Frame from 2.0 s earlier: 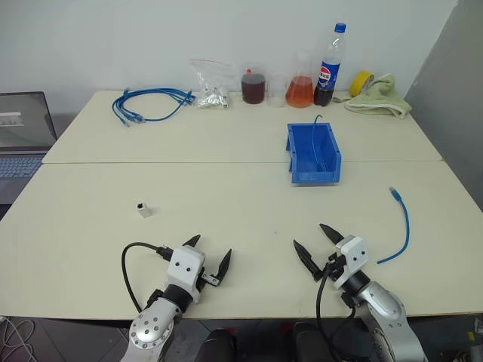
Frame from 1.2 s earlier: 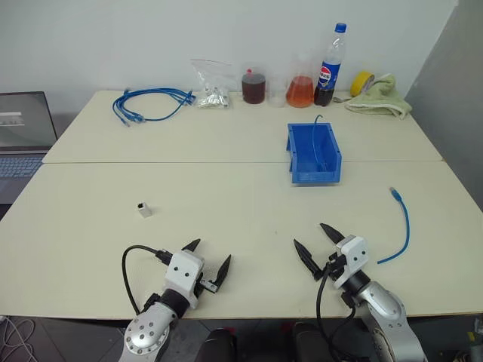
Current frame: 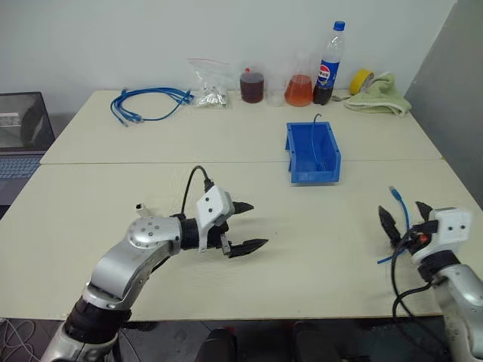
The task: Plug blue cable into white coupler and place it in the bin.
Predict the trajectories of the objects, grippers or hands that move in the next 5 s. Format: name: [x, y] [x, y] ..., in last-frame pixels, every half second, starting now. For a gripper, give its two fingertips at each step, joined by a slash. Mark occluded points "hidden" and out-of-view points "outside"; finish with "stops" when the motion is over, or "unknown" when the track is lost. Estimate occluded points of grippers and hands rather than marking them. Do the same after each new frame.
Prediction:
short blue network cable: [405, 225] [405, 225] [403, 225] [401, 225] [352, 228] [294, 243] stops
left gripper: [254, 207]/[269, 240] [272, 216]/[283, 252] [270, 220]/[280, 254] [268, 223]/[278, 257] [227, 243]/[238, 275] [195, 261]/[209, 292] [194, 256]/[209, 286] [201, 250]/[216, 278] [216, 238]/[230, 267] [229, 229]/[241, 258] [237, 235]/[247, 261]
right gripper: [379, 206]/[416, 201] [393, 213]/[427, 205] [392, 213]/[412, 207] [390, 213]/[396, 209] [332, 218]/[333, 214] [274, 239]/[275, 235] [268, 240]/[269, 236] [273, 253]/[271, 225] [281, 260]/[286, 229] [288, 261]/[301, 230] [292, 266]/[303, 232]

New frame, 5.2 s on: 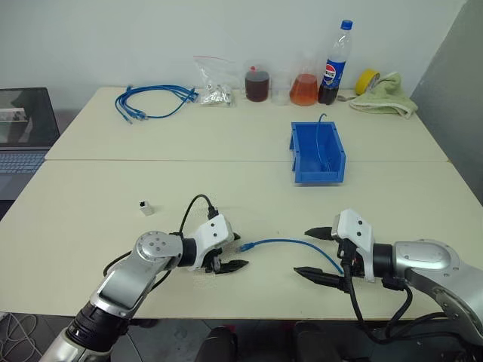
short blue network cable: [291, 244] [295, 245] [302, 235] [314, 209] [328, 203] [336, 207] [337, 207] [336, 207] [335, 207] [336, 205] [342, 205]
left gripper: [241, 238]/[249, 262] [245, 246]/[249, 257] [253, 242]/[255, 248] [261, 221]/[263, 227] [266, 218]/[269, 224] [268, 222]/[271, 230] [268, 222]/[270, 230] [268, 222]/[270, 230] [266, 225]/[270, 238] [258, 230]/[265, 256] [227, 227]/[243, 255]
right gripper: [294, 268]/[304, 233] [293, 266]/[304, 230] [290, 271]/[298, 234] [285, 270]/[294, 238] [281, 247]/[290, 221] [273, 230]/[280, 207] [270, 229]/[275, 210] [270, 228]/[273, 217] [270, 225]/[273, 220] [272, 224]/[274, 218] [277, 224]/[279, 218]

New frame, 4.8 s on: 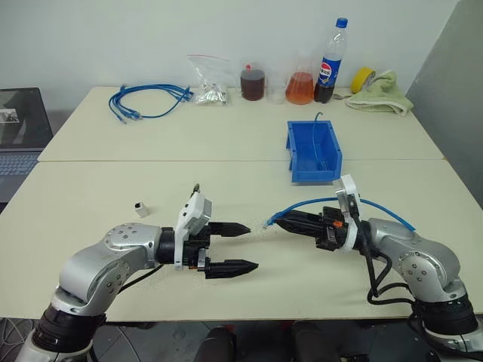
short blue network cable: [339, 202] [346, 210] [339, 210] [337, 208] [337, 207] [337, 207] [338, 207] [343, 208] [348, 209] [352, 213] [352, 213]
small white coupler: [143, 210] [143, 210] [143, 210] [143, 210] [143, 210] [143, 210] [143, 210] [164, 214] [184, 219] [191, 221] [193, 224]
left gripper: [251, 230]/[259, 265] [192, 222]/[218, 240] [121, 232]/[162, 231] [110, 218]/[149, 218] [115, 213]/[152, 213] [127, 207]/[164, 207] [132, 201]/[165, 200] [156, 207]/[180, 206] [180, 213]/[196, 212] [187, 215]/[203, 214] [184, 215]/[209, 215]
right gripper: [275, 220]/[277, 214] [281, 228]/[283, 222] [277, 229]/[279, 223] [276, 228]/[278, 222] [276, 228]/[278, 222] [276, 228]/[278, 222] [277, 228]/[279, 222] [281, 229]/[283, 223] [285, 229]/[287, 223] [288, 232]/[290, 225] [288, 232]/[291, 225]

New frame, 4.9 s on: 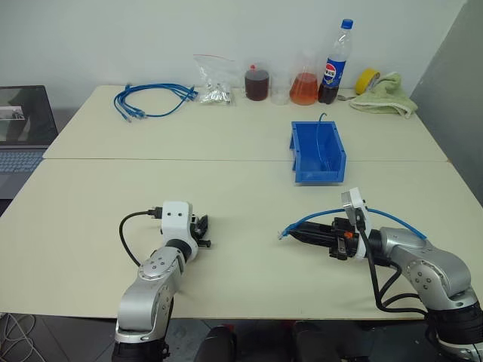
short blue network cable: [352, 213] [352, 213] [352, 213] [352, 212] [353, 211] [347, 212] [342, 211] [339, 209] [340, 209] [340, 209] [344, 210]
small white coupler: [193, 224] [193, 224] [193, 224] [193, 224] [193, 224] [193, 224] [193, 224] [193, 224] [195, 225] [203, 231] [222, 239]
left gripper: [185, 215]/[207, 215] [183, 215]/[220, 215] [182, 215]/[218, 219] [177, 219]/[210, 228] [178, 220]/[202, 239] [178, 216]/[192, 243] [183, 210]/[193, 238] [192, 210]/[198, 239] [201, 216]/[205, 238] [210, 227]/[213, 241] [228, 237]/[230, 248]
right gripper: [288, 232]/[291, 225] [288, 232]/[291, 225] [288, 232]/[291, 225] [288, 232]/[291, 225] [287, 232]/[289, 225] [282, 236]/[284, 229] [278, 236]/[281, 229] [276, 235]/[278, 228] [276, 235]/[279, 228] [277, 235]/[279, 228] [280, 234]/[282, 228]

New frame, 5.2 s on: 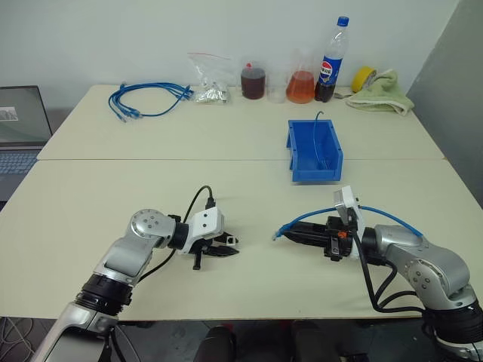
short blue network cable: [346, 210] [328, 208] [306, 206] [289, 204] [286, 205] [286, 205] [281, 206] [279, 206] [277, 206] [284, 202] [331, 175]
small white coupler: [232, 242] [235, 242] [235, 241] [235, 241] [235, 241] [235, 242] [234, 244] [233, 245] [232, 247] [238, 244] [271, 207]
left gripper: [238, 240]/[240, 252] [241, 239]/[242, 251] [240, 239]/[243, 251] [240, 239]/[242, 251] [240, 239]/[242, 251] [240, 240]/[242, 253] [239, 242]/[241, 254] [238, 243]/[241, 255] [237, 244]/[240, 258] [232, 236]/[239, 262] [228, 211]/[241, 238]
right gripper: [282, 233]/[285, 227] [266, 235]/[269, 229] [250, 234]/[252, 228] [238, 234]/[239, 228] [237, 237]/[238, 232] [237, 237]/[239, 232] [235, 239]/[237, 234] [234, 241]/[235, 236] [233, 242]/[234, 237] [238, 235]/[240, 230] [275, 198]/[277, 193]

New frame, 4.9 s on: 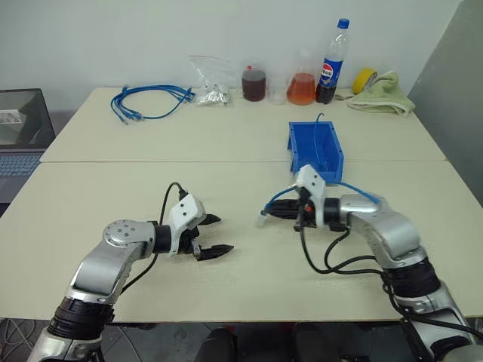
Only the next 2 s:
short blue network cable: [319, 186] [378, 132] [363, 127] [343, 123] [325, 120]
small white coupler: [261, 219] [309, 159] [312, 156] [310, 159] [312, 160]
left gripper: [222, 219]/[234, 247] [254, 177]/[271, 205] [269, 162]/[289, 188] stops
right gripper: [265, 210]/[266, 205] [318, 150]/[319, 146] [319, 142]/[321, 138] [319, 140]/[330, 133] [329, 134]/[352, 122]

